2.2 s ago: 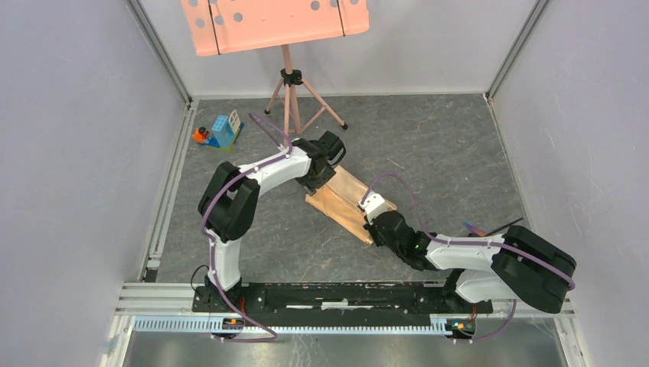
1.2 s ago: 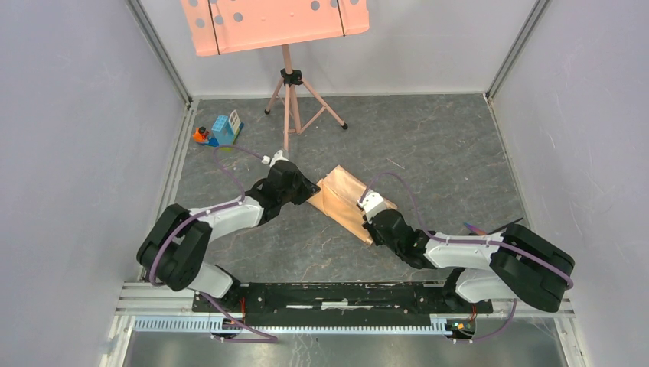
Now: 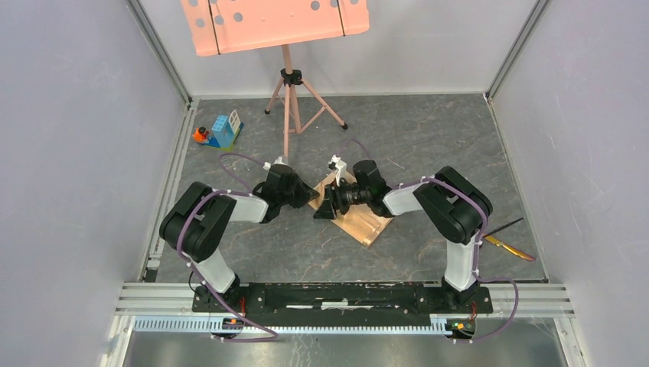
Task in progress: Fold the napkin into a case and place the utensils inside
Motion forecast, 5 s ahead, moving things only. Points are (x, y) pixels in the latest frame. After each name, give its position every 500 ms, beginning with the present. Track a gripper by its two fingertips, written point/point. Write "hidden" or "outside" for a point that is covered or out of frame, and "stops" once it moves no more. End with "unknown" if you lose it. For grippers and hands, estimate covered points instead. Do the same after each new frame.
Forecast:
peach satin napkin: (352, 207) (351, 206) (350, 205) (350, 205) (349, 206) (341, 212) (331, 221) stops
robot's left gripper: (317, 193)/(317, 193) (318, 192)/(318, 192) (318, 191)/(318, 191) (314, 190)/(321, 186) (302, 194)/(312, 189) (293, 202)/(303, 197) (281, 209)/(296, 203) (319, 239)/(343, 238) (350, 246)/(370, 251) (347, 246)/(360, 249) (347, 249)/(347, 249)
robot's right gripper: (314, 217)/(320, 210) (333, 232)/(337, 227) (354, 249)/(358, 243) (360, 224)/(366, 219) (367, 219)/(368, 219) (353, 237)/(357, 236) (308, 229)/(319, 223) (378, 201)/(399, 196) (390, 216)/(409, 214) (389, 218)/(408, 215) (384, 218)/(402, 216)

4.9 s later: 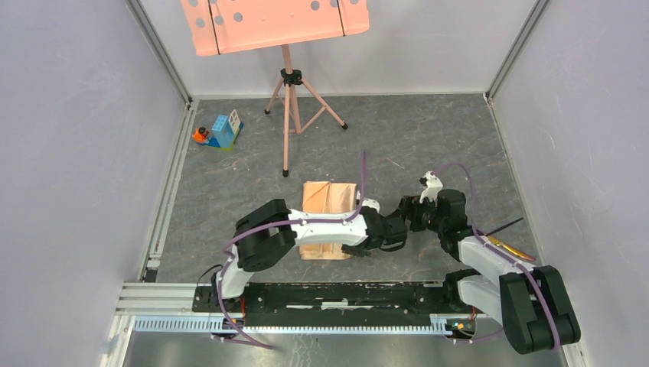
robot's left gripper: (347, 248)/(348, 249) (344, 241)/(344, 241) (342, 240)/(342, 240) (339, 239)/(339, 239) (339, 236)/(339, 236) (344, 243)/(348, 244) (351, 245)/(366, 249) (344, 250)/(358, 256) (346, 249)/(346, 249) (342, 242)/(342, 242) (343, 241)/(343, 241)
robot's right gripper: (386, 218)/(403, 215) (367, 225)/(379, 225) (360, 222)/(367, 224) (359, 215)/(363, 216) (355, 213)/(360, 215) (362, 222)/(369, 224) (380, 221)/(389, 223) (383, 222)/(392, 224) (378, 222)/(389, 225) (356, 215)/(366, 221) (343, 211)/(351, 218)

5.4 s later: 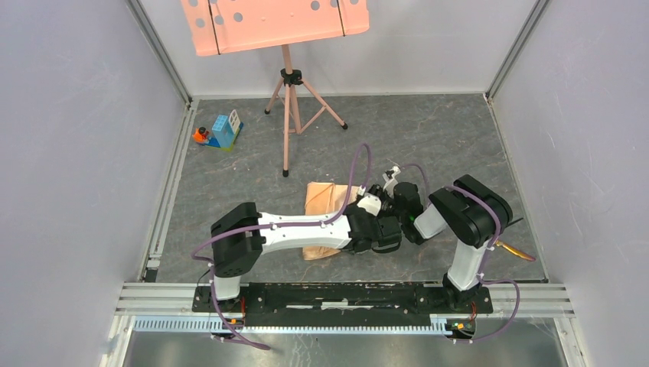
peach satin napkin: (331, 220) (331, 217) (335, 213) (336, 208) (334, 209) (331, 209) (328, 208) (325, 210) stops
robot's left gripper: (342, 242)/(342, 242) (334, 238)/(349, 242) (320, 216)/(320, 216) (325, 222)/(325, 222) (332, 222)/(332, 222) (301, 207)/(312, 200) (306, 210)/(313, 206) (314, 210)/(314, 210) (315, 210)/(315, 210) (314, 209)/(314, 209) (293, 217)/(297, 214)
robot's right gripper: (345, 208)/(348, 211) (346, 203)/(346, 203) (349, 199)/(349, 199) (346, 190)/(346, 190) (336, 191)/(336, 191) (333, 193)/(333, 193) (331, 189)/(331, 189) (321, 193)/(321, 193) (316, 194)/(316, 194) (313, 197)/(314, 197) (311, 195)/(319, 193)

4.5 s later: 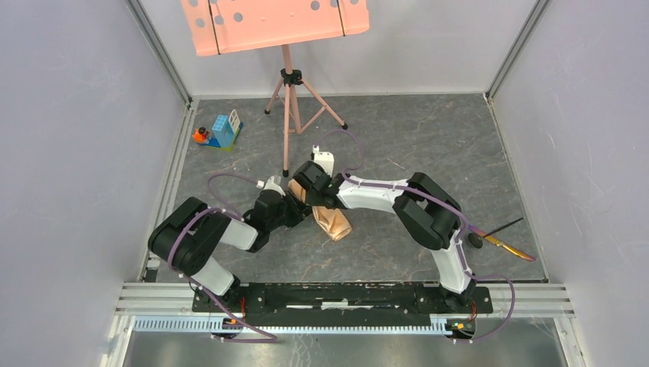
robot's left gripper: (313, 210)/(314, 209) (291, 217)/(295, 214) (275, 225)/(281, 221) (260, 221)/(267, 216) (234, 222)/(245, 210) (221, 210)/(232, 196) (252, 201)/(264, 190) (279, 202)/(288, 193) (274, 202)/(282, 195) (277, 208)/(284, 201) (280, 203)/(289, 195)
robot's right gripper: (313, 197)/(314, 197) (311, 195)/(319, 193) (313, 191)/(315, 190) (306, 198)/(307, 196) (302, 200)/(305, 195) (288, 208)/(296, 193) (297, 200)/(310, 185) (304, 181)/(311, 179) (297, 177)/(301, 175) (299, 178)/(299, 178) (300, 182)/(300, 182)

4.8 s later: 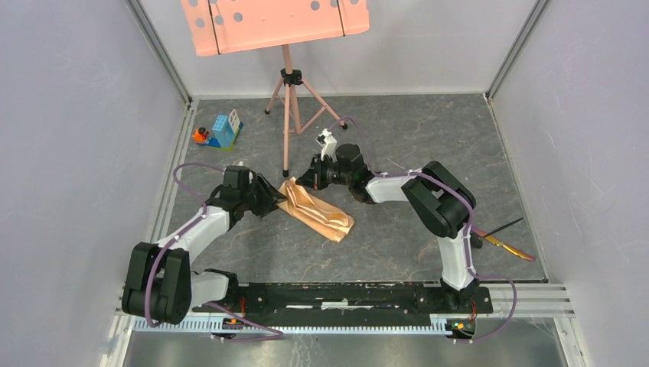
robot's left gripper: (278, 205)/(286, 198) (281, 201)/(291, 191) (287, 199)/(291, 195) (288, 197)/(288, 197) (289, 197)/(289, 197) (289, 197)/(289, 197) (288, 198)/(288, 198) (281, 198)/(289, 191) (285, 195)/(287, 192) stops
robot's right gripper: (297, 181)/(297, 181) (300, 181)/(300, 181) (299, 181)/(299, 181) (291, 195)/(291, 195) (295, 200)/(295, 200) (293, 201)/(297, 197) (294, 199)/(302, 191) (306, 197)/(314, 188) (292, 203)/(300, 193) (288, 202)/(296, 192) (291, 195)/(291, 195)

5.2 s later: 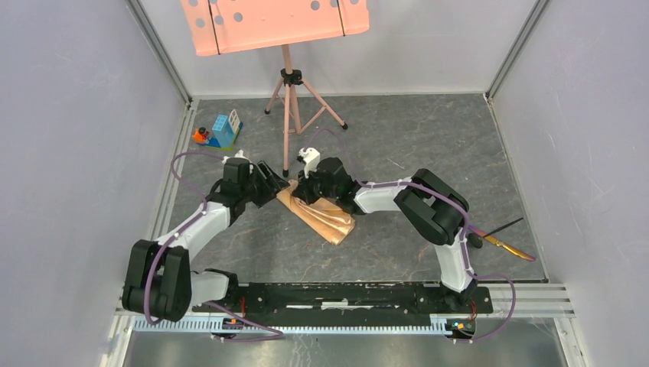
robot's left gripper: (277, 194)/(289, 185) (282, 196)/(290, 194) (282, 198)/(288, 197) (284, 196)/(287, 196) (284, 198)/(284, 198) (285, 198)/(285, 198) (285, 196)/(285, 196) (286, 200)/(286, 200) (284, 200)/(284, 200) stops
robot's right gripper: (294, 192)/(294, 192) (295, 187)/(295, 187) (296, 187)/(296, 187) (296, 187)/(296, 187) (294, 197)/(294, 197) (292, 200)/(292, 200) (289, 198)/(289, 198) (283, 197)/(283, 197) (287, 201)/(287, 201) (285, 200)/(285, 200) (286, 208)/(290, 202)

